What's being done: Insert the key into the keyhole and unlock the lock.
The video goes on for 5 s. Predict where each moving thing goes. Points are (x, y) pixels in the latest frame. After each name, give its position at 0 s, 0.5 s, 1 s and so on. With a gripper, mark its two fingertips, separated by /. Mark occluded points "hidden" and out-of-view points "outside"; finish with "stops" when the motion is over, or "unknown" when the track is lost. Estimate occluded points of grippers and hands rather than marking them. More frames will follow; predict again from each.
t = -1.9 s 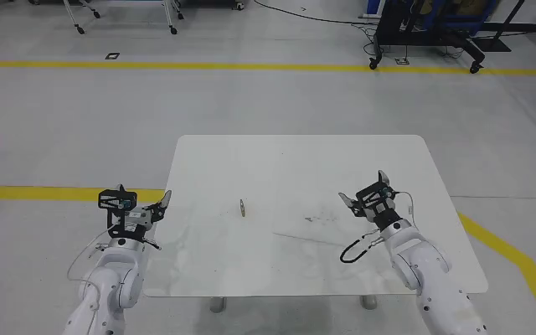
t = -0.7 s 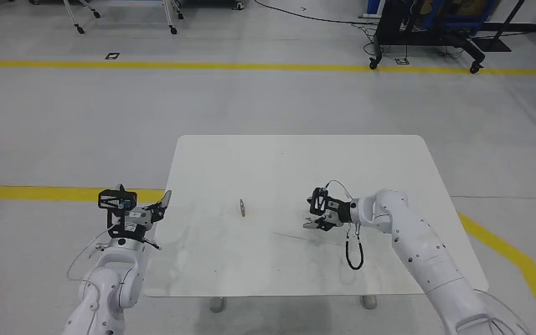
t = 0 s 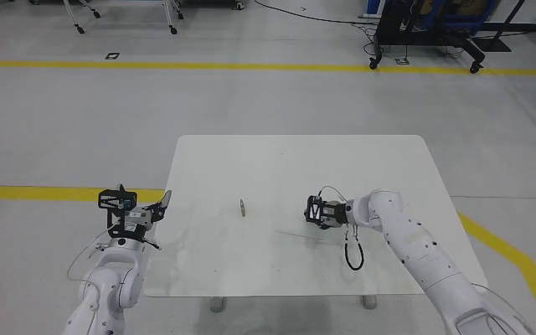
small silver key: hidden (310, 212) (307, 210) (300, 199) (297, 194) (290, 178) (285, 179) (281, 179) stops
robot's left gripper: (121, 186)/(175, 192) (121, 186)/(175, 192) (121, 186)/(175, 192) (219, 164)/(252, 187) (257, 184)/(270, 212) (268, 177)/(251, 188) (273, 177)/(270, 184) (276, 179)/(275, 183) (275, 179)/(276, 179) (273, 177)/(273, 177) (278, 181)/(278, 184)
robot's right gripper: (306, 218)/(306, 217) (307, 211)/(307, 211) (308, 211)/(308, 210) (304, 192)/(304, 192) (296, 194)/(296, 194) (295, 170)/(295, 170) (284, 174)/(284, 174) stops

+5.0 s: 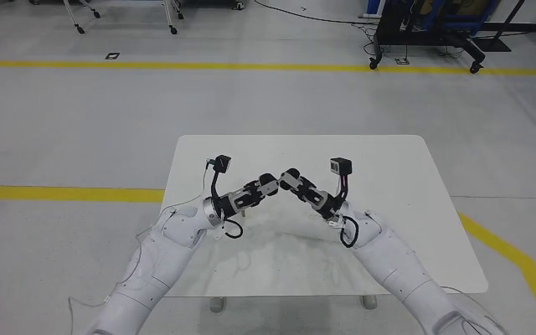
small silver key: (280, 179) (280, 179) (270, 173) (277, 188) (283, 203) (289, 215) (291, 211) (302, 199) (317, 190) stops
robot's left gripper: (278, 181)/(278, 184) (278, 181)/(278, 181) (267, 176)/(267, 176) (277, 196)/(277, 197) (283, 210)/(283, 211) (286, 215)/(286, 216) (286, 213)/(286, 214) (267, 187)/(273, 206) (258, 179)/(267, 204) (224, 194)/(256, 225) (231, 196)/(258, 214)
robot's right gripper: (282, 174)/(282, 174) (280, 177)/(280, 176) (290, 186)/(281, 175) (302, 201)/(307, 173) (294, 222)/(302, 195) (288, 216)/(289, 208) (289, 212)/(289, 212) (308, 196)/(308, 196) (319, 190)/(319, 190) stops

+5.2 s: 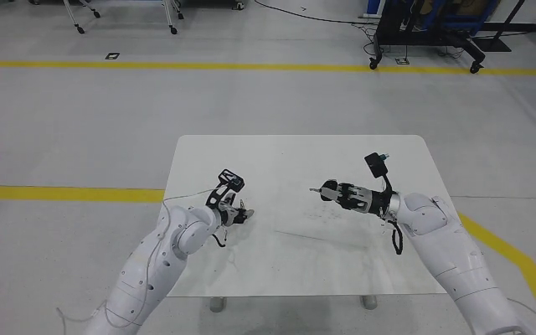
brass padlock: (243, 208) (245, 205) (245, 205) (246, 205) (247, 202) (248, 198) (255, 191) (255, 186) (254, 182) (260, 179) (270, 176)
robot's left gripper: (233, 199)/(256, 214) (244, 206)/(245, 206) (238, 201)/(250, 209) (238, 199)/(249, 206) (245, 199)/(245, 200) (248, 192)/(248, 193) (259, 184)/(259, 184) (261, 180)/(261, 179) (262, 175)/(262, 175) (268, 175)/(268, 175) (287, 166)/(287, 166)
robot's right gripper: (319, 190)/(319, 190) (319, 190)/(319, 190) (319, 190)/(319, 190) (319, 190)/(319, 190) (319, 190)/(319, 190) (319, 190)/(319, 190) (319, 190)/(319, 190) (319, 190)/(319, 190) (319, 190)/(319, 190) (321, 181)/(321, 180) (332, 178)/(332, 178)

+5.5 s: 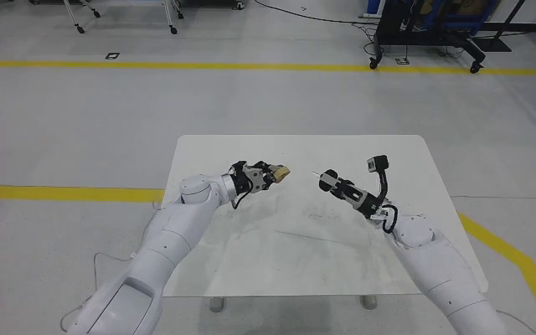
small silver key: (318, 175) (319, 181) (315, 186) (307, 188) (311, 184) (311, 184) (309, 186) (306, 185) (305, 176) stops
brass padlock: (280, 173) (292, 168) (292, 168) (297, 173) (299, 176) (300, 178) (301, 179) (301, 179) (298, 171) stops
robot's left gripper: (285, 168)/(285, 167) (296, 163)/(296, 163) (296, 163)/(296, 163) (299, 168)/(299, 167) (301, 172)/(301, 172) (303, 175)/(303, 174) (303, 175)/(303, 175) (304, 176)/(304, 176) (301, 166)/(301, 165) (301, 160)/(301, 160) (301, 161)/(301, 161)
robot's right gripper: (320, 175)/(320, 175) (321, 181)/(322, 181) (317, 186)/(317, 186) (309, 187)/(309, 187) (312, 183)/(312, 184) (313, 184)/(313, 184) (310, 186)/(310, 186) (305, 181)/(306, 186) (305, 167)/(304, 204) (318, 164)/(301, 194) (309, 173)/(305, 180)

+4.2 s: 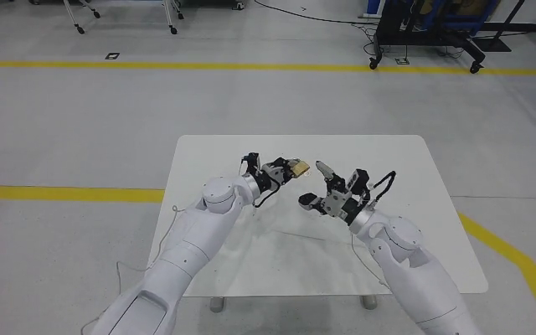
small silver key: (307, 173) (306, 175) (306, 177) (306, 178) (307, 175) (312, 173) (311, 176) (313, 180) (317, 183) (327, 181) (334, 190)
brass padlock: (299, 167) (299, 168) (298, 168) (299, 168) (300, 167) (302, 166) (302, 168) (304, 172) (308, 175) (317, 173) (325, 183)
robot's left gripper: (301, 161)/(301, 161) (301, 161)/(301, 160) (301, 161)/(301, 161) (301, 162)/(301, 161) (302, 162)/(302, 162) (303, 162)/(303, 162) (303, 162)/(303, 162) (306, 167)/(306, 166) (309, 170)/(309, 170) (309, 174)/(311, 168) (301, 184)/(308, 155)
robot's right gripper: (319, 160)/(300, 198) (311, 169)/(303, 183) (307, 177)/(306, 178) (306, 176)/(306, 177) (308, 173)/(307, 174) (312, 171)/(311, 171) (320, 162)/(309, 179) (317, 168)/(312, 182) (315, 170)/(314, 175) (320, 169)/(319, 170) (335, 182)/(335, 183)

